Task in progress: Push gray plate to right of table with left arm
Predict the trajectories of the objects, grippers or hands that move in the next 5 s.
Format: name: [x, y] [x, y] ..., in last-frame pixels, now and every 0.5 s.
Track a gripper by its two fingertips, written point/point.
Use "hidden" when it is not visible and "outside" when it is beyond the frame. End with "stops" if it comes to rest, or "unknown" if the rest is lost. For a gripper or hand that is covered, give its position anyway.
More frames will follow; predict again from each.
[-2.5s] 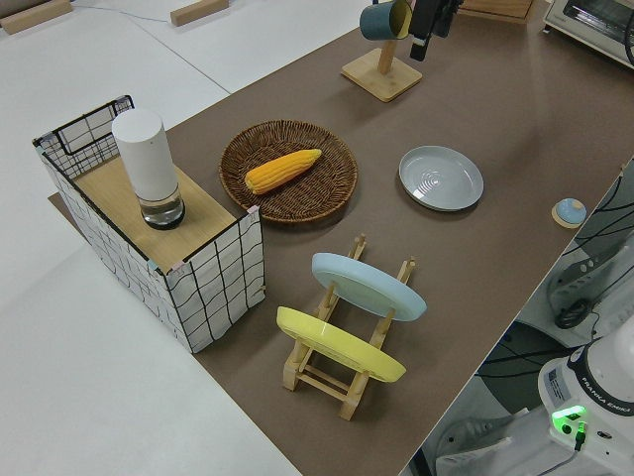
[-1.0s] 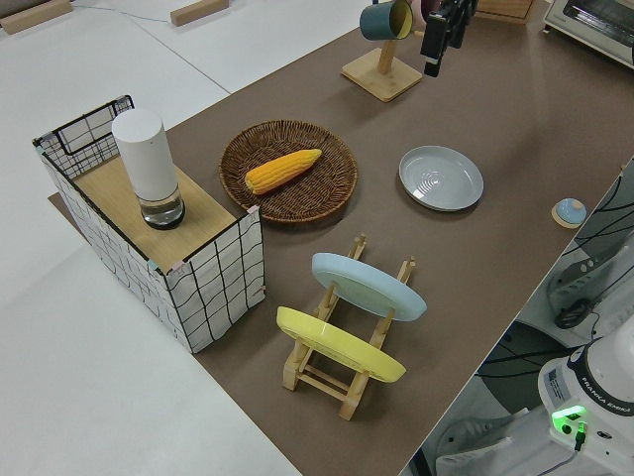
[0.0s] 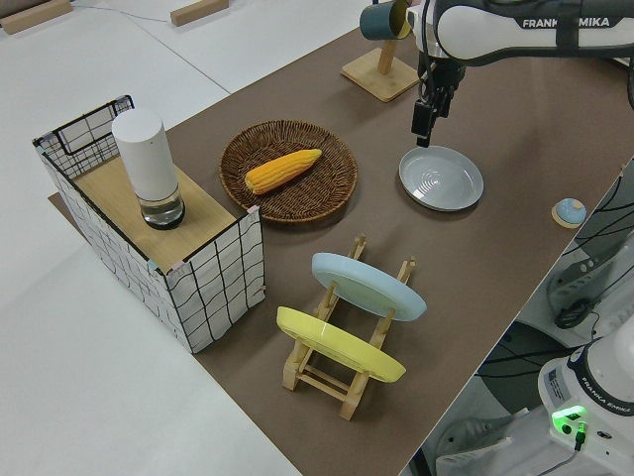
gray plate: [441, 178] [441, 178] [441, 178] [441, 178] [441, 178] [441, 178] [441, 178] [441, 178] [443, 175] [453, 166] [462, 157]
black robot gripper: [423, 146]/[443, 116] [421, 174]/[440, 145] [420, 194]/[439, 165] [419, 202]/[438, 174] [420, 207]/[438, 180] [421, 209]/[437, 186] [423, 208]/[434, 191] [425, 206]/[431, 196] [429, 202]/[432, 198] [439, 193]/[442, 189] [450, 184]/[453, 180]

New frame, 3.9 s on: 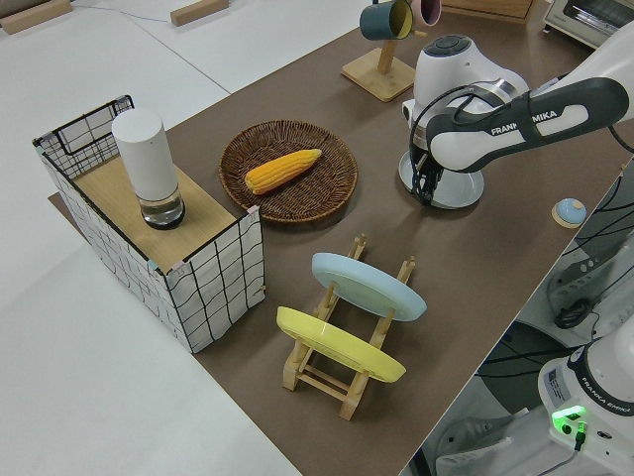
gray plate: [441, 178] [450, 169] [460, 160] [470, 151] [482, 143] [494, 135] [503, 127] [511, 118] [518, 110] [521, 106] [522, 104]
black robot gripper: [426, 204]/[429, 200] [437, 195]/[440, 191] [447, 187]/[450, 183] [458, 178]/[461, 174] [471, 170]/[474, 166] [484, 161]/[487, 158] [495, 153]/[498, 149] [503, 144]/[506, 140] [512, 135]/[515, 131] [515, 138]/[522, 126] [514, 148]/[529, 124]

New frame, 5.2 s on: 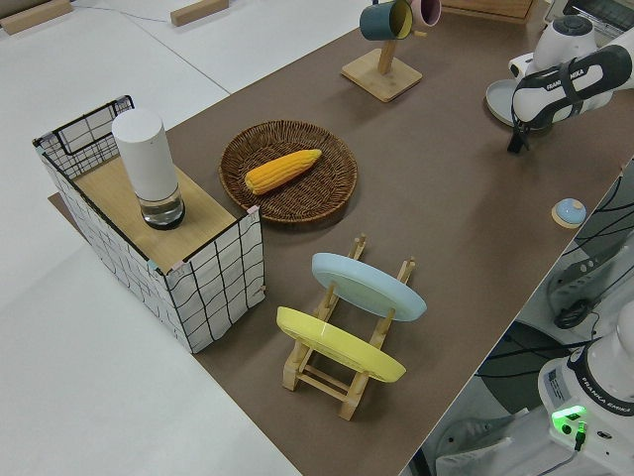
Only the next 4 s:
black robot gripper: [513, 152]/[532, 123] [514, 139]/[533, 111] [511, 127]/[531, 99] [484, 117]/[504, 90] [457, 114]/[478, 86] [429, 112]/[452, 82] [421, 100]/[444, 69] [418, 86]/[442, 54] [411, 77]/[436, 47]

